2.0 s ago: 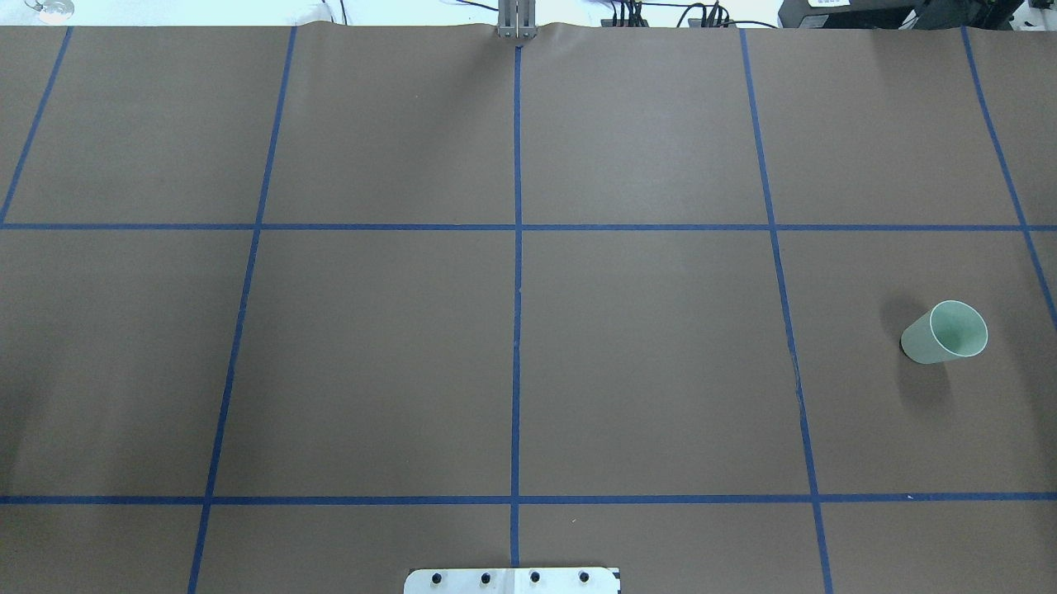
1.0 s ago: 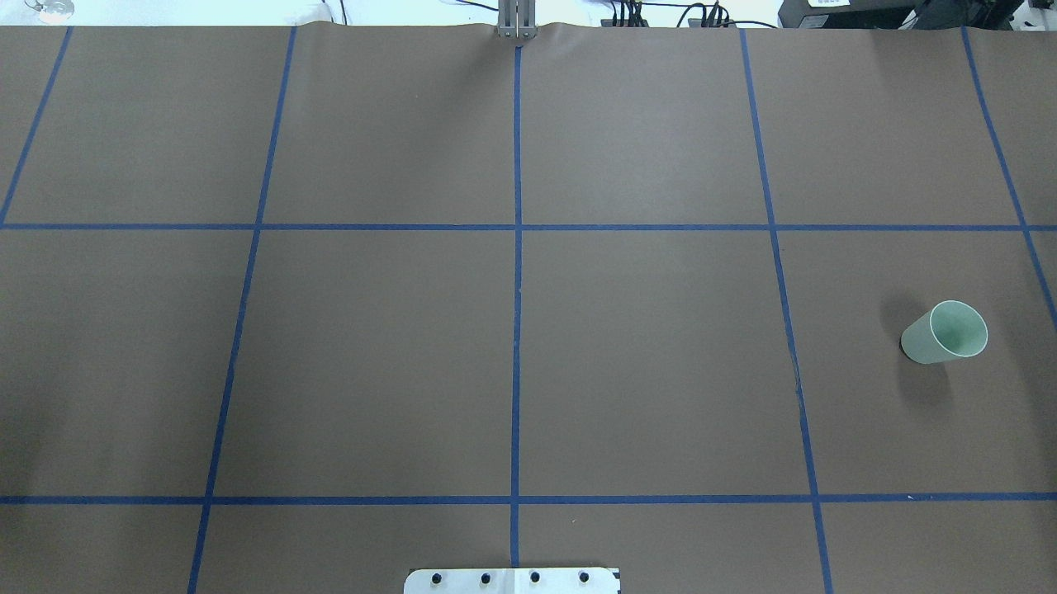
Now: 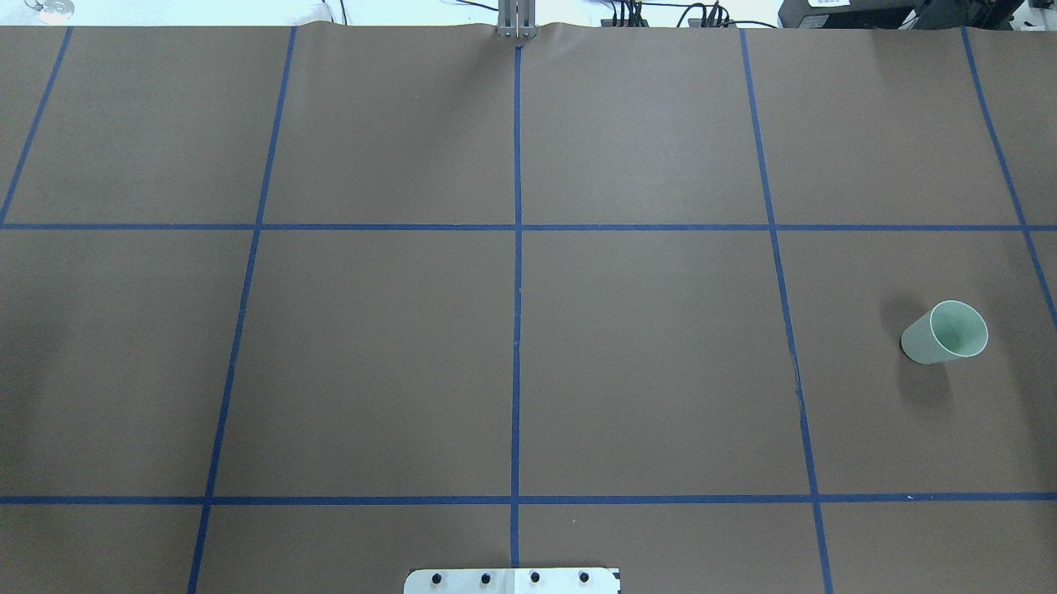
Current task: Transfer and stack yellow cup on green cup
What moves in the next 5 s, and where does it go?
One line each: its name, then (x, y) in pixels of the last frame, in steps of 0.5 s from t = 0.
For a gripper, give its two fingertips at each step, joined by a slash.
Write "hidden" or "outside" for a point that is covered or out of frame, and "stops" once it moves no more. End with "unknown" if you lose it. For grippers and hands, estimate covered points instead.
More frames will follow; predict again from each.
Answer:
yellow cup: hidden hidden hidden hidden (31, 35) (141, 74) (240, 117) (334, 160) (422, 200) (435, 209) (449, 218)
robot's left gripper: outside outside outside outside (8, 5)/(37, 35) (156, 64)/(168, 107) (285, 124)/(294, 171) (368, 171)/(380, 219) (427, 184)/(442, 232) (453, 200)/(469, 248) (458, 203)/(474, 252)
robot's right gripper: outside outside outside outside outside (1006, 120)/(1047, 105) (782, 82)/(830, 88) (621, 84)/(685, 105) (507, 132)/(584, 155) (463, 188)/(542, 203) (468, 221)/(546, 230)

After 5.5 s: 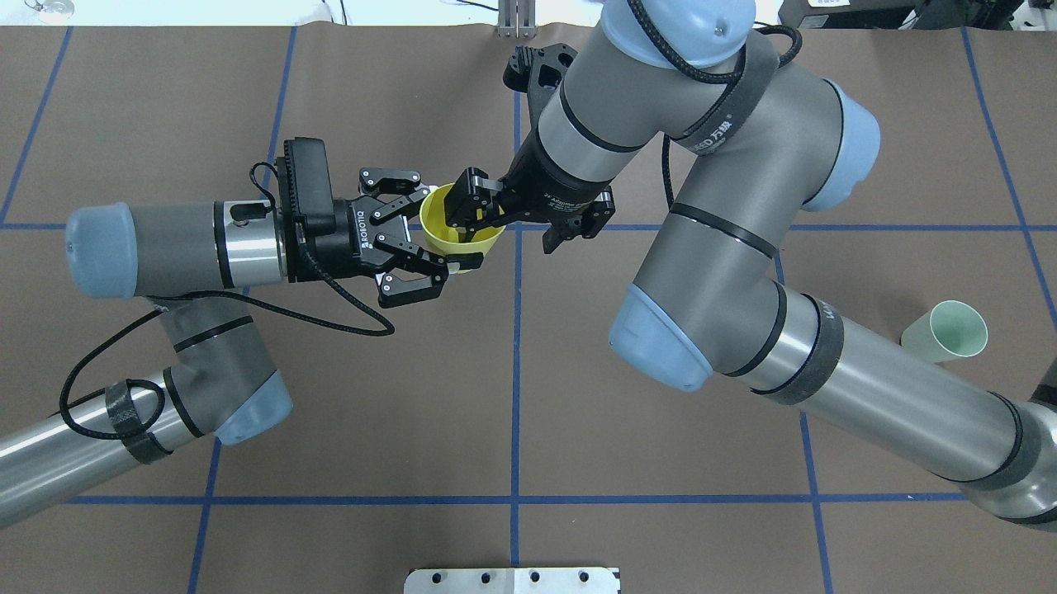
yellow cup: (461, 226) (460, 228) (460, 229) (459, 231) (468, 229) (478, 225) (549, 160) (684, 73) (787, 61) (822, 99) (861, 140)
robot's left gripper: (467, 205)/(480, 258) (469, 208)/(482, 262) (468, 209)/(480, 263) (467, 210)/(480, 264) (465, 209)/(479, 268) (456, 206)/(473, 276) (453, 208)/(470, 277) (413, 187)/(440, 248) (320, 126)/(361, 175) (182, 88)/(230, 125) (10, 72)/(63, 108)
robot's right gripper: (465, 240)/(542, 246) (466, 245)/(536, 248) (475, 246)/(517, 247) (477, 246)/(511, 247) (493, 242)/(497, 242) (499, 235)/(503, 235) (567, 168)/(571, 168) (711, 81)/(714, 82) (809, 71)/(812, 71) (845, 104)/(848, 104) (875, 149)/(878, 149)

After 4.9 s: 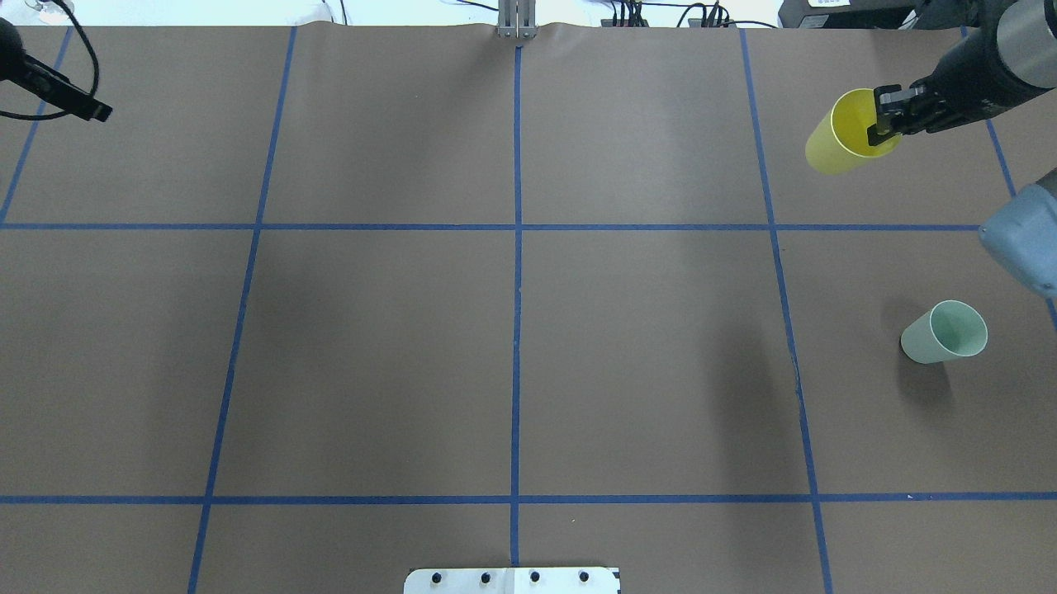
yellow cup: (851, 130) (914, 185) (978, 240) (1029, 293) (1011, 300) (993, 307) (980, 313) (971, 319) (963, 326) stops
robot's left gripper: (46, 78)/(98, 114) outside outside outside stops
robot's right gripper: (871, 140)/(875, 140) (913, 187)/(916, 187) (997, 225)/(1000, 225) (1053, 292)/(1055, 292) (1013, 315)/(1015, 315) (998, 318)/(1000, 318) (997, 310)/(1000, 310) (992, 312)/(996, 312) (975, 308)/(1008, 305) (986, 297)/(1043, 294) outside

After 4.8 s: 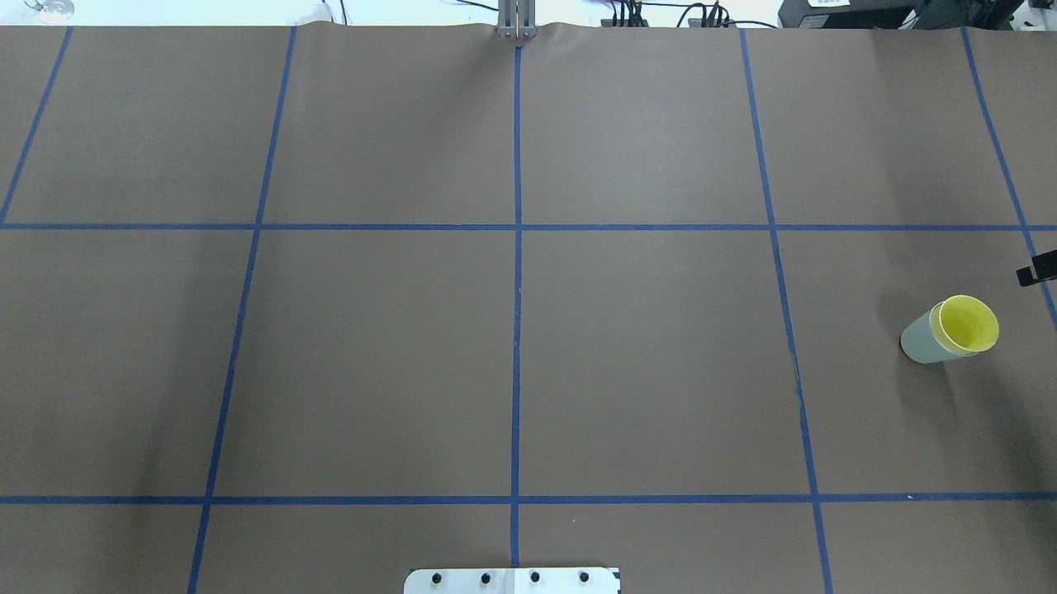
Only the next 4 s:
robot's right gripper: (1023, 277)/outside outside outside outside stops

